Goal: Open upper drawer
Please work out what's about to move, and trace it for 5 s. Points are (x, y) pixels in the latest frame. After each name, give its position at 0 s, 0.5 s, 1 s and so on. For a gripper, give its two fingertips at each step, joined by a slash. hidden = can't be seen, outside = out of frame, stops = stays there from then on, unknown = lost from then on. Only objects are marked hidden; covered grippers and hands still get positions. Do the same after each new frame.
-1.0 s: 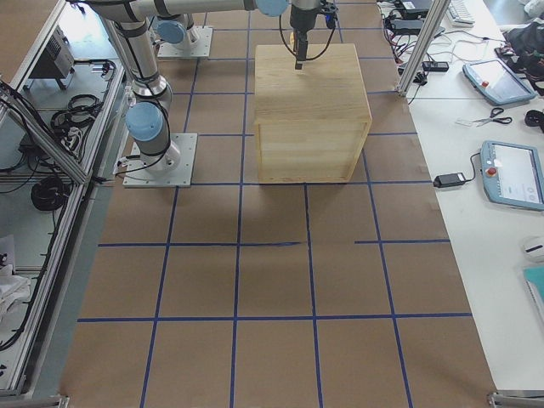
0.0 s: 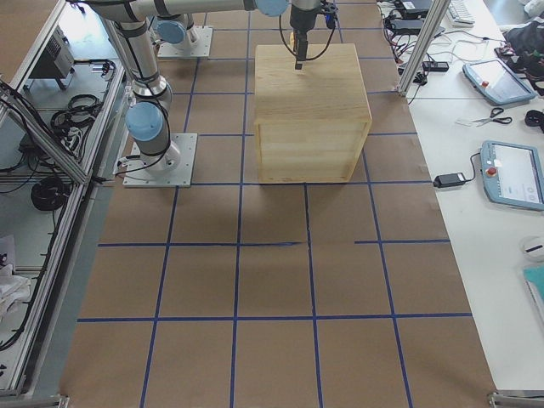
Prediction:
right gripper: (299, 40)/(304, 40) (299, 42)/(305, 42) (300, 44)/(305, 44) (300, 47)/(305, 47) (301, 51)/(306, 51) (301, 54)/(306, 54) (301, 56)/(306, 56) (301, 57)/(306, 57) (301, 55)/(306, 55) (300, 47)/(306, 47) (300, 39)/(305, 39)

